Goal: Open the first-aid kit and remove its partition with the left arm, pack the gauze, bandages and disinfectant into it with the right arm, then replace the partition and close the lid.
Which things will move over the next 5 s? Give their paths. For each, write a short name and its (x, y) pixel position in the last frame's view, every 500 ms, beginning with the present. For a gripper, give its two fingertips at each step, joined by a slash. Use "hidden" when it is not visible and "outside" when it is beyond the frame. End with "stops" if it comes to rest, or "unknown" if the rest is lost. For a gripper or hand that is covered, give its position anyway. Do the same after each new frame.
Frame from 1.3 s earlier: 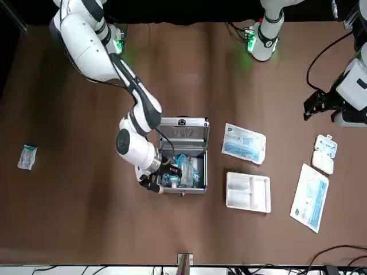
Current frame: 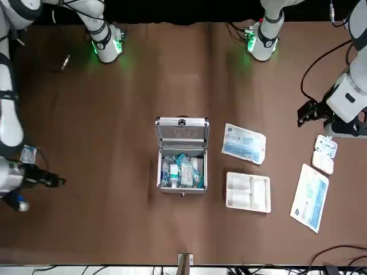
left gripper: (65, 180)/(64, 184) (55, 172)/(53, 176) (44, 163)/(43, 167) (36, 156)/(34, 160) stops
right gripper: (298, 123)/(300, 127) (297, 123)/(299, 127) (297, 123)/(298, 127) (295, 123)/(297, 127) (293, 123)/(295, 127) (292, 123)/(294, 127) (292, 122)/(293, 126) (291, 122)/(293, 126) stops

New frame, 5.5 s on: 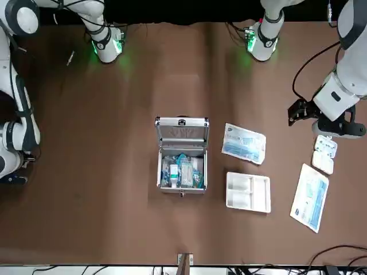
small wrapped bandage packet: (28, 157) (28, 157) (28, 157) (36, 159) (58, 161) (99, 164) (140, 172) (166, 175) (181, 173) (185, 174) (185, 174)
left gripper: (35, 156)/(34, 160) (34, 156)/(33, 159) (34, 156)/(33, 159) (42, 159)/(41, 163) (64, 164)/(62, 169) (102, 165)/(100, 170) (142, 166)/(139, 172) (170, 165)/(167, 171) (186, 162)/(182, 167) (191, 160)/(187, 165) (194, 161)/(185, 161)
right gripper: (288, 122)/(290, 126) (288, 122)/(290, 126) (288, 122)/(289, 126) (287, 121)/(289, 125) (285, 125)/(287, 129) (278, 143)/(280, 147) (268, 162)/(271, 166) (258, 176)/(261, 180) (249, 183)/(253, 188) (246, 183)/(251, 188) (245, 183)/(251, 188)

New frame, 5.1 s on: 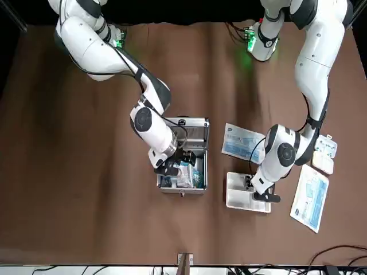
white partition tray: (248, 192) (248, 192) (249, 193) (258, 196) (250, 184) (224, 169) (204, 157) (195, 158) (190, 164) (188, 168) (186, 168)
left gripper: (196, 162)/(185, 160) (184, 169)/(179, 173) (144, 182)/(142, 186) (87, 182)/(84, 187) (72, 180)/(70, 185) (67, 168)/(66, 174) (52, 158)/(49, 163) (40, 136)/(38, 141) (49, 124)/(47, 130) (48, 119)/(46, 124) (49, 115)/(47, 121)
right gripper: (245, 183)/(251, 187) (247, 183)/(251, 187) (249, 184)/(252, 187) (257, 186)/(260, 189) (249, 173)/(252, 176) (223, 158)/(226, 161) (202, 147)/(206, 150) (194, 148)/(198, 151) (190, 154)/(193, 156) (189, 158)/(192, 161) (187, 158)/(190, 161)

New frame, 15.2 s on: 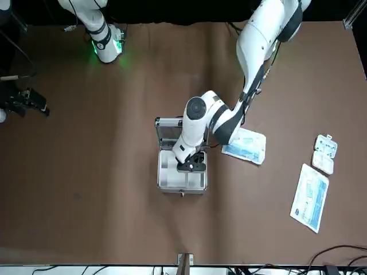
silver first-aid case with hinged lid: (182, 155) (182, 155) (182, 155) (182, 155) (182, 155) (182, 155) (182, 155) (182, 158) (182, 160) (182, 166) (182, 170)
right gripper: (182, 160)/(189, 164) (186, 156)/(192, 160) (190, 152)/(196, 156) (191, 132)/(197, 136) (192, 112)/(197, 115) (186, 113)/(191, 116) (179, 114)/(184, 117) (176, 118)/(181, 121) (173, 122)/(178, 124) (175, 133)/(180, 135) (177, 139)/(182, 142)

